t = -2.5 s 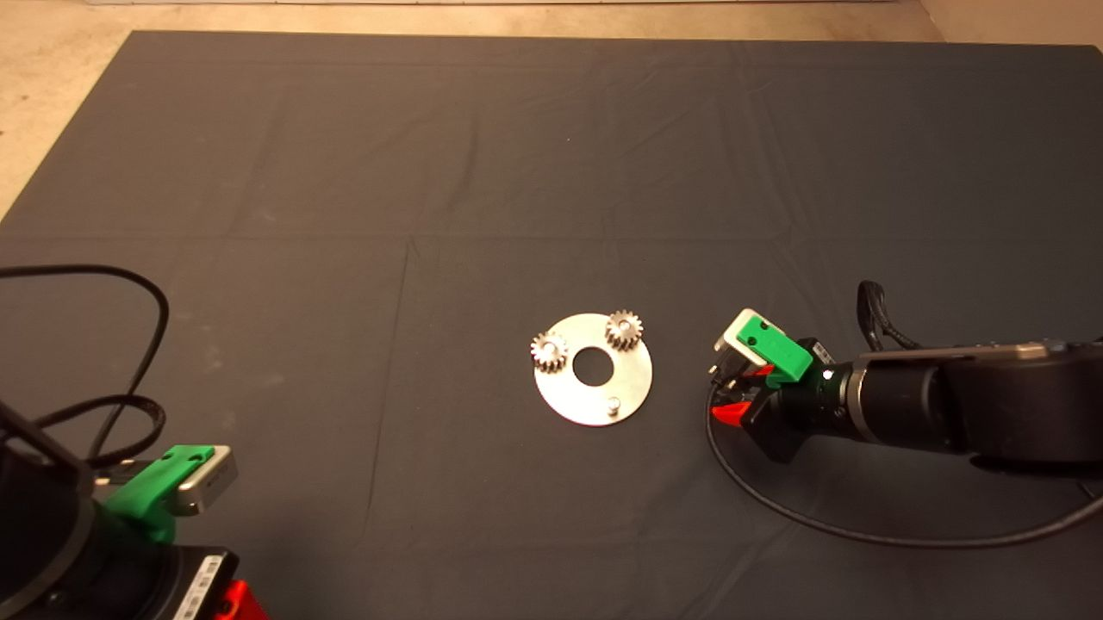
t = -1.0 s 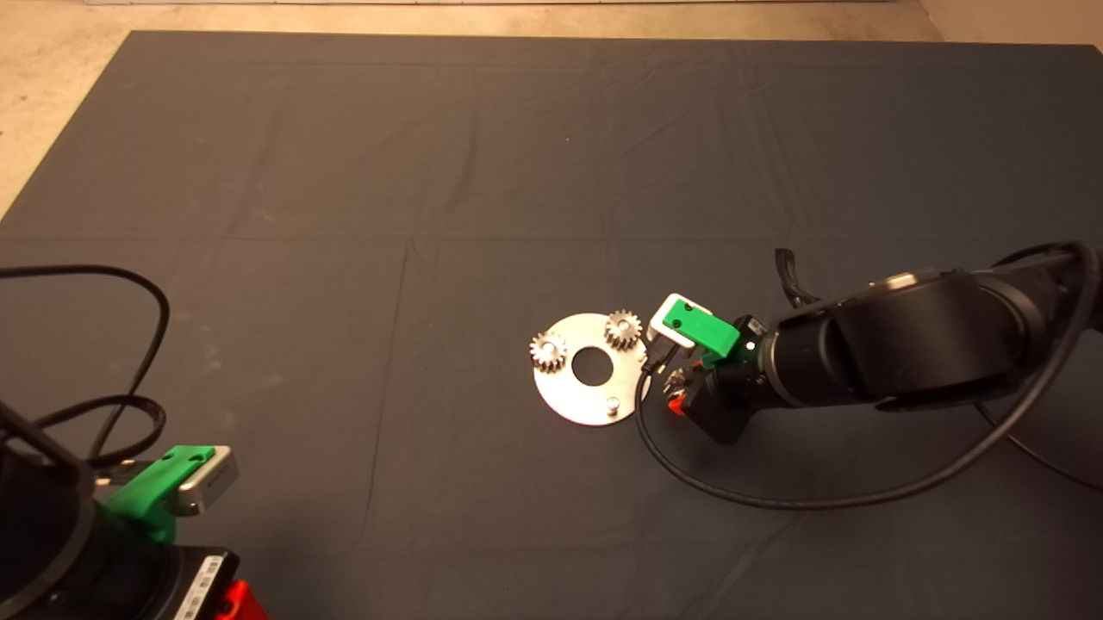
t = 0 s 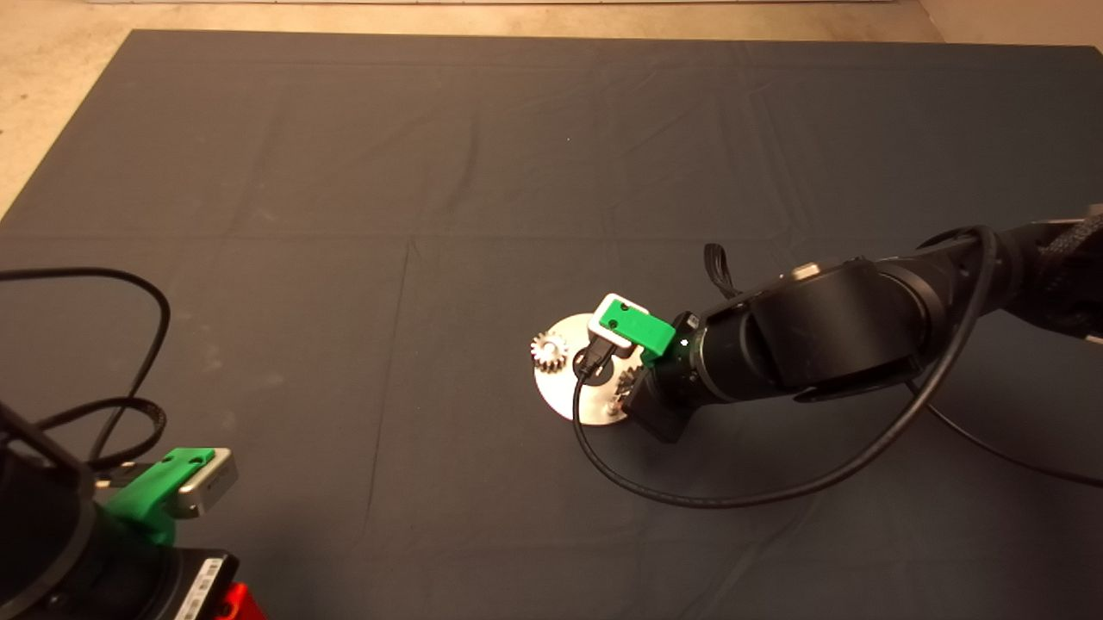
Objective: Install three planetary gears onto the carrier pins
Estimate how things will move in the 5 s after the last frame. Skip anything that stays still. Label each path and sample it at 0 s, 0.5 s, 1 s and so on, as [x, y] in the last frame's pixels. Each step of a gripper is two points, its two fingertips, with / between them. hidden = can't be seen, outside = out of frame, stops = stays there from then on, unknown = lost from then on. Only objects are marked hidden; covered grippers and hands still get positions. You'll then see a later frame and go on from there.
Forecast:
small metal gear: [631, 387] [628, 388] [624, 389] [620, 390] [615, 391] [609, 389] [608, 389] [608, 388] [612, 387] [620, 397] [621, 403]
robot's right gripper: [627, 401]/[643, 376] [615, 396]/[631, 372] [613, 404]/[629, 379] [612, 409]/[628, 384] [605, 413]/[621, 389] [600, 408]/[616, 384] [597, 404]/[613, 380] [600, 402]/[616, 378] [604, 400]/[619, 376] [614, 408]/[630, 383] [615, 422]/[629, 396]

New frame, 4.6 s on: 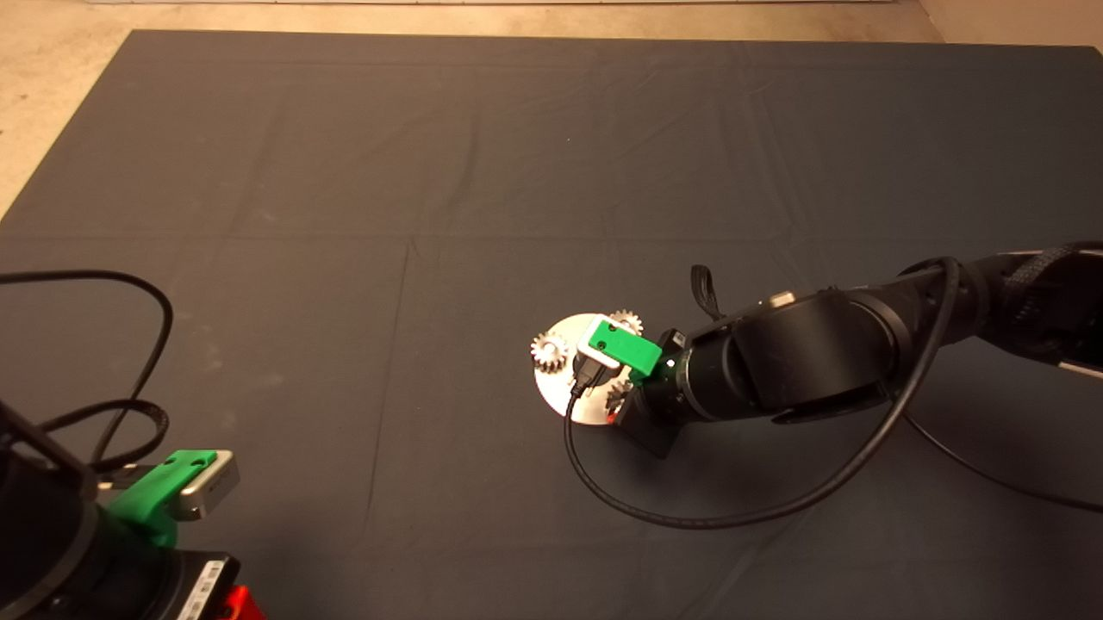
small metal gear: [622, 400] [621, 404] [611, 403] [598, 396] [598, 396] [596, 394] [592, 388] [591, 377] stops
small metal gear: [548, 351] [548, 351] [545, 345] [541, 332] stops
robot's right gripper: [615, 414]/[630, 388] [615, 423]/[629, 397] [602, 413]/[616, 388] [591, 408]/[605, 384] [591, 406]/[606, 382] [590, 405]/[605, 381] [588, 398]/[603, 374] [586, 390]/[602, 366] [586, 390]/[602, 367] [588, 398]/[603, 374] [589, 402]/[604, 378]

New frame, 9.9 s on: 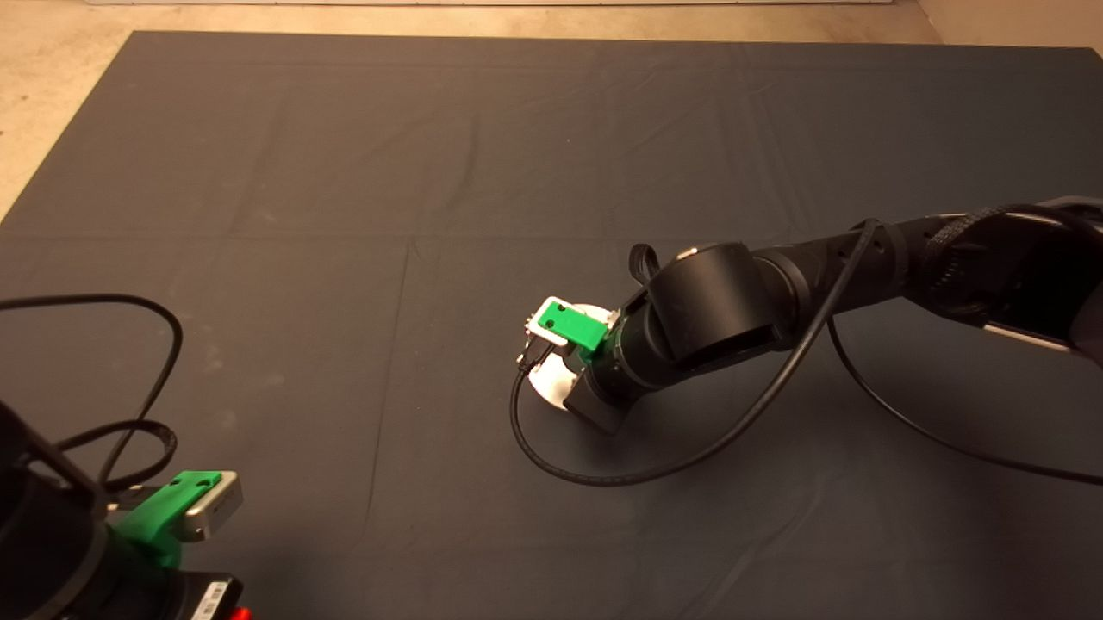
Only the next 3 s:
robot's right gripper: [579, 402]/[594, 378] [577, 401]/[593, 378] [576, 400]/[593, 377] [576, 400]/[593, 376] [574, 402]/[591, 376] [568, 404]/[589, 373] [561, 429]/[585, 387]

